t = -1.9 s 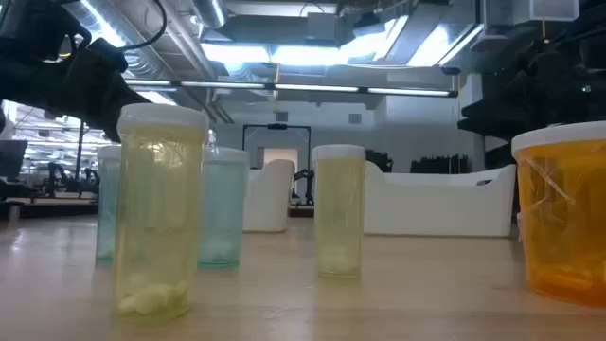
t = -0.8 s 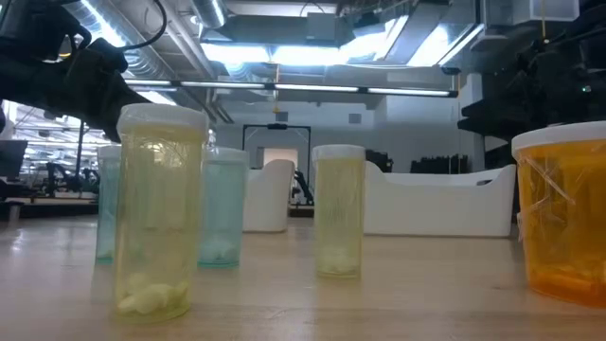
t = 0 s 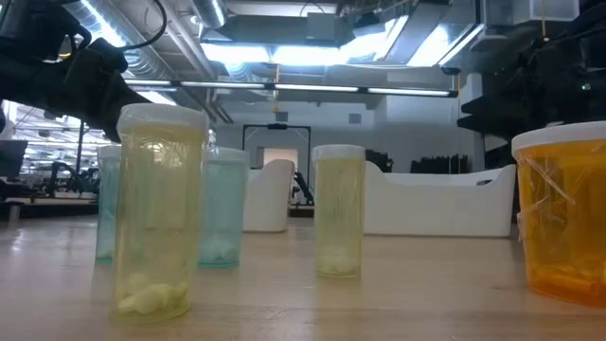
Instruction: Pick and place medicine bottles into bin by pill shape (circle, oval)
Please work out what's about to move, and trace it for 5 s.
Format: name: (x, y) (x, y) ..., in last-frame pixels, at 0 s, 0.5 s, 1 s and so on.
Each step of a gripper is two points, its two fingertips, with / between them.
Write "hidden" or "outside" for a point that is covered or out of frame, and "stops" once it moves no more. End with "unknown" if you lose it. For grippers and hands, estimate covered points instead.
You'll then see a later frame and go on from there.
robot's right gripper: (460, 109)/(456, 124) (457, 79)/(454, 112) (454, 84)/(456, 111) (454, 91)/(458, 116) outside/(467, 37) (506, 11)/(500, 47) (604, 65)/(604, 95) outside outside outside outside

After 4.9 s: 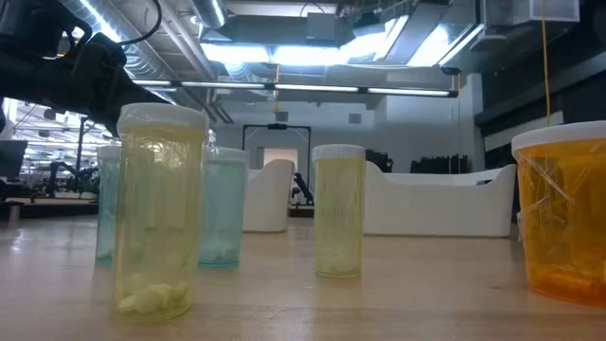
orange pill bottle: hidden hidden hidden hidden hidden hidden (556, 93) (479, 104) (417, 142) (415, 174) (422, 191)
robot's right gripper: outside outside outside outside outside outside outside (462, 89)/(458, 95) (419, 140)/(419, 145) (424, 182)/(426, 183) (421, 185)/(424, 186)

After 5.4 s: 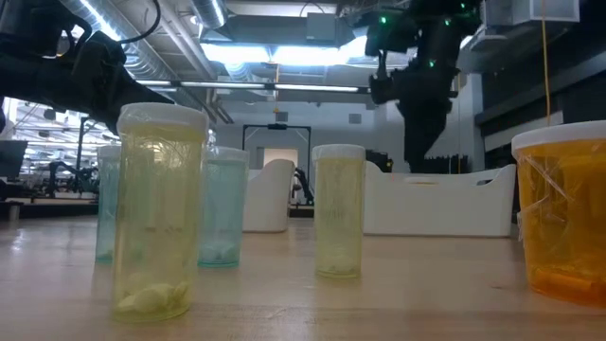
robot's right gripper: (407, 160)/(412, 165) (497, 110)/(489, 121) outside outside outside outside outside outside outside/(588, 201) (602, 194)/(575, 198) (462, 114)/(457, 120)

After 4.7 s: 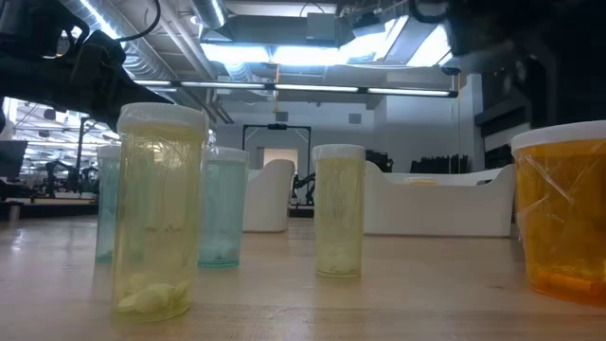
orange pill bottle: hidden (414, 117) (378, 170) (378, 193) (379, 201) stops
orange pill bottle: (580, 213) (580, 213) (580, 213) (580, 213) (580, 213) (580, 213) (580, 213) (580, 213) (580, 213) (580, 213) (561, 212)
robot's right gripper: (562, 163)/(543, 171) (409, 109)/(412, 111) (371, 162)/(379, 165) (367, 182)/(377, 186) (367, 182)/(378, 185) (385, 145)/(395, 151) (519, 110)/(504, 124) outside outside outside outside/(533, 207)

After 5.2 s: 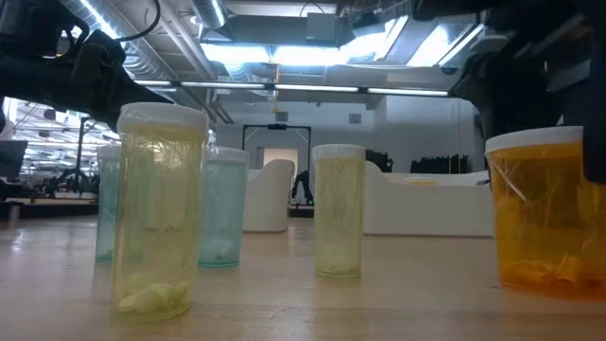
orange pill bottle: (553, 211) (529, 188) (505, 165) (487, 154) (474, 153) (463, 158) (459, 188) (459, 203) stops
robot's right gripper: outside/(510, 202) (578, 195)/(494, 198) (563, 183)/(505, 188) (449, 85)/(445, 79) (470, 94)/(475, 92) (463, 163)/(469, 165) (452, 182)/(459, 185) (448, 181)/(458, 185) (428, 140)/(438, 149) (559, 77)/(552, 110) outside

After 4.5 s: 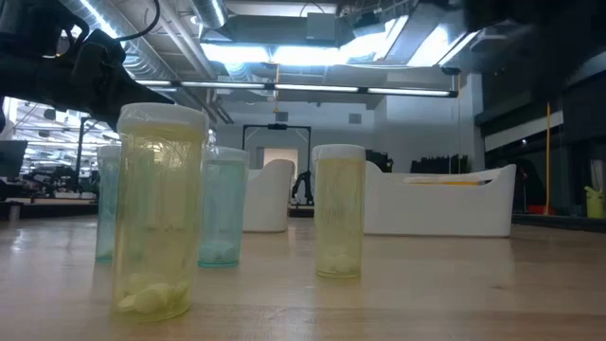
robot's right gripper: (559, 77)/(552, 110) outside outside outside outside outside outside outside outside outside (538, 135)/(540, 135)

